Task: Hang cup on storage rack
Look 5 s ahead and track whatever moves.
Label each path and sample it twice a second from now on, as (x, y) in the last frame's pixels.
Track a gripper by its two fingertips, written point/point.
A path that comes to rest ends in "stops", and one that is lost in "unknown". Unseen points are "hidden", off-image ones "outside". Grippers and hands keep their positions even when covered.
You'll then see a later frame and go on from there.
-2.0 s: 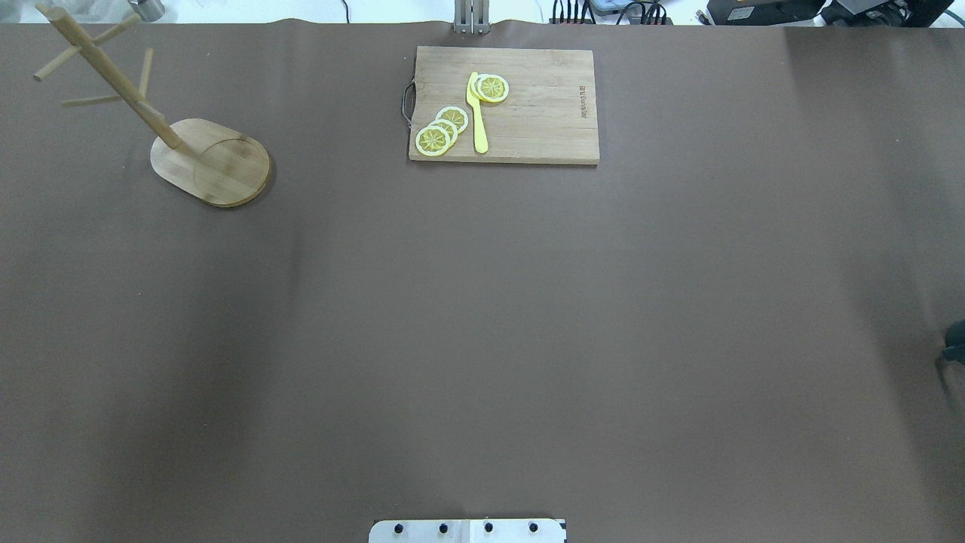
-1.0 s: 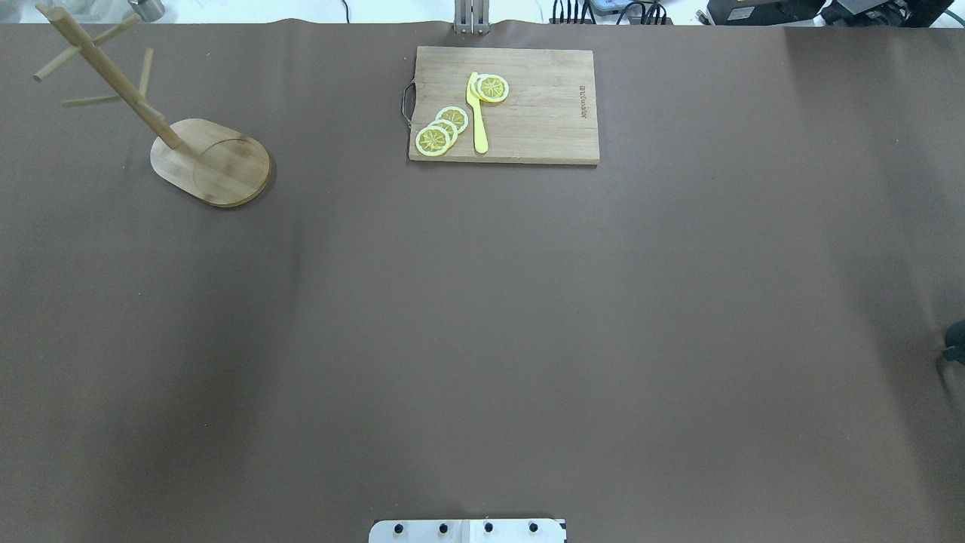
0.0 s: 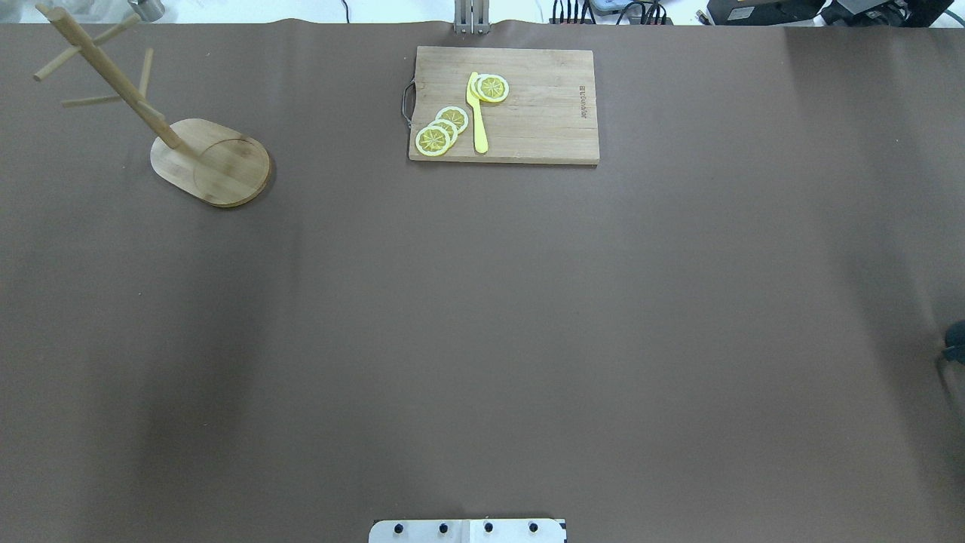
blue mug with yellow interior: (960, 341) (960, 341) (960, 341) (960, 341) (960, 341) (959, 334) (956, 314) (935, 249) (871, 201) (732, 212) (592, 222)
robot's right gripper: outside outside outside outside outside outside outside outside (905, 181)/(908, 181) (733, 176)/(736, 177) (600, 214)/(603, 215)

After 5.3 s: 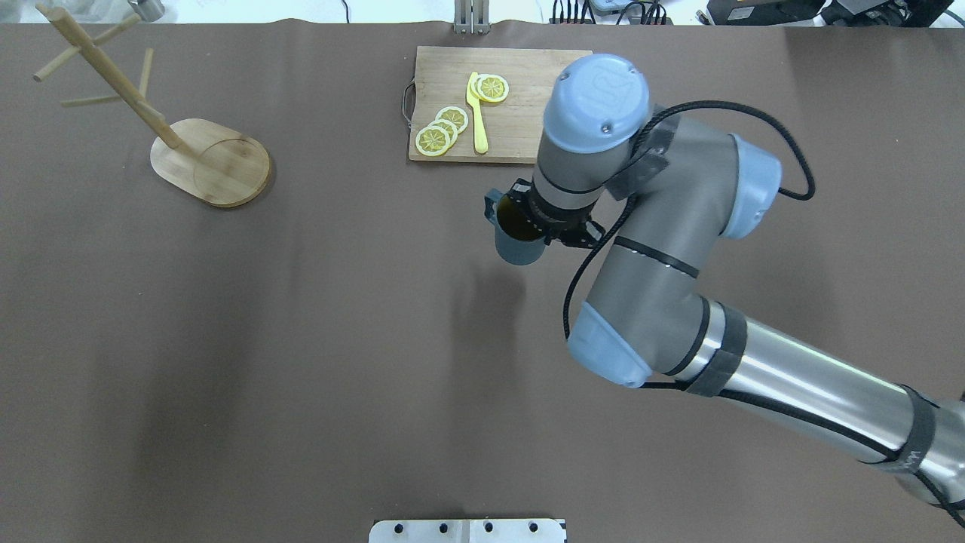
blue mug with yellow interior: (519, 228) (484, 254) (460, 274) stops
robot's left gripper: outside outside outside outside outside outside outside (115, 190)/(147, 223) (264, 230)/(297, 263) (330, 243)/(362, 272) (381, 246)/(412, 275)
robot's right gripper: (544, 237)/(547, 238) (485, 268)/(488, 270) (477, 281)/(480, 284) (458, 260)/(493, 283) (473, 214)/(527, 245) (598, 188)/(658, 210) (754, 181)/(821, 191) (923, 198)/outside outside outside outside

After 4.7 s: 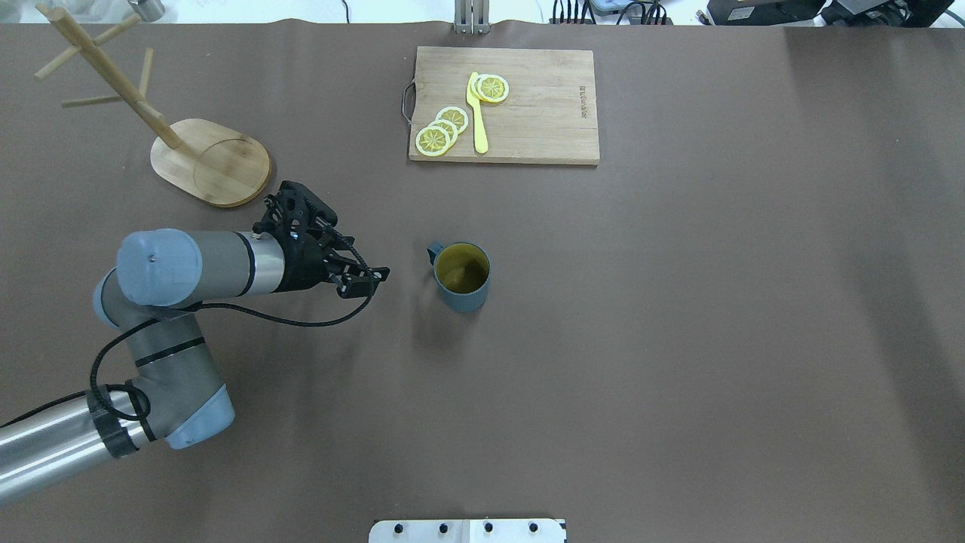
blue mug with yellow interior: (461, 278) (462, 278) (464, 278) (468, 278) (472, 282) (475, 286) (478, 288) (474, 289) (466, 278) (455, 235) (435, 180)
robot's left gripper: (353, 244)/(385, 273) (392, 244)/(422, 274) (409, 241)/(437, 269) (416, 242)/(443, 269) (421, 251)/(447, 278) (435, 266)/(448, 281) (440, 267)/(451, 280) (444, 273)/(448, 278) (446, 265)/(448, 267) (431, 224)/(433, 225) (411, 188)/(412, 188)

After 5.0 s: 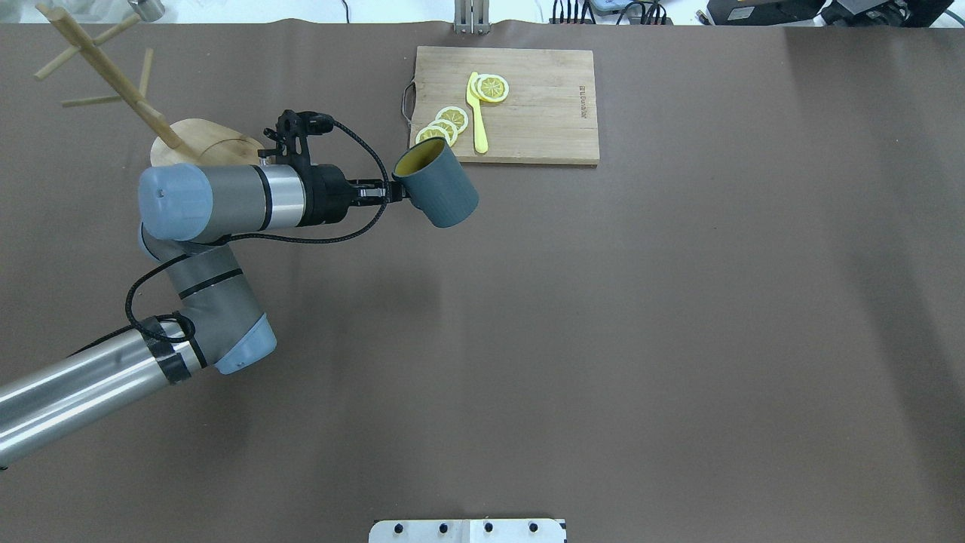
blue mug with yellow interior: (436, 183) (415, 127) (372, 61) (311, 21) (255, 4) (206, 3) (173, 8) (153, 17) (138, 27) (132, 34) (137, 36)
robot's left gripper: (411, 189)/(413, 189) (401, 159)/(402, 157) (382, 108)/(382, 105) (341, 58)/(340, 55) (287, 32)/(285, 29) (245, 37)/(243, 33) (217, 39)/(215, 36) (199, 53)/(197, 50) (184, 66)/(182, 63) (178, 75)/(175, 72) (180, 78)/(176, 74)

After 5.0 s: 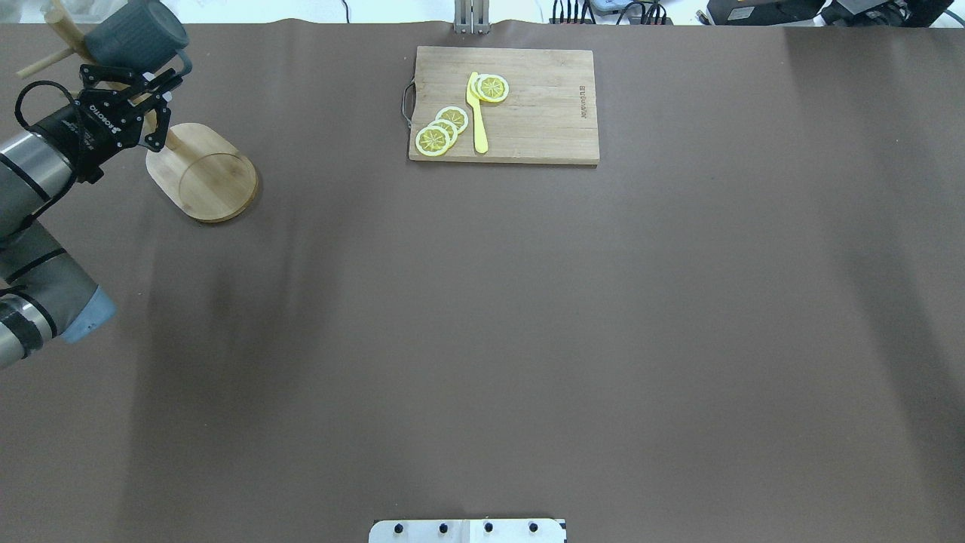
robot's left gripper: (180, 78)/(176, 75) (192, 95)/(162, 61) (195, 108)/(147, 53) (189, 112)/(140, 55) (179, 116)/(128, 59) (168, 113)/(112, 53) (157, 119)/(96, 52) (149, 158)/(95, 95) (125, 191)/(93, 159) (99, 201)/(99, 208) (70, 195)/(94, 224)

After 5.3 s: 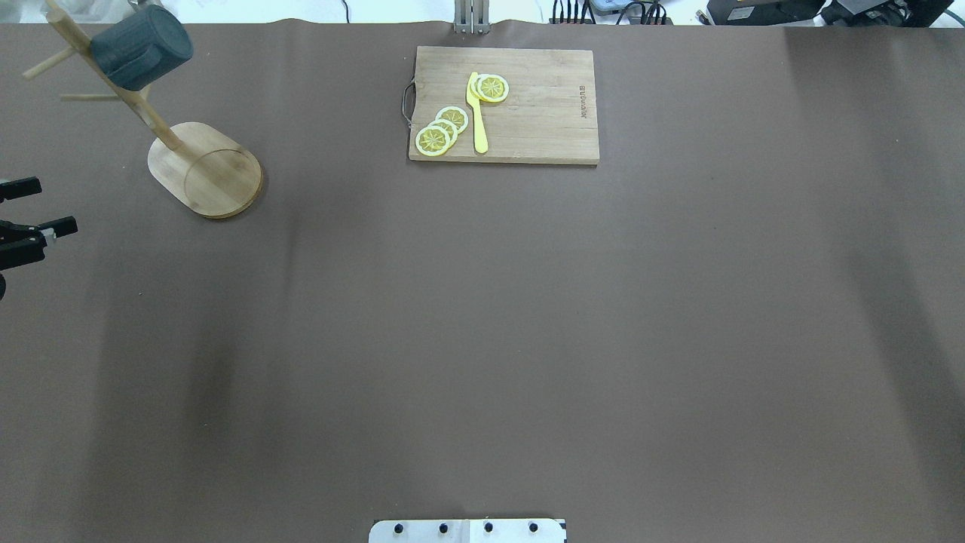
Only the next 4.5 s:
robot's left gripper: (41, 183)/(75, 221) outside/(22, 197) outside outside outside outside outside outside outside outside

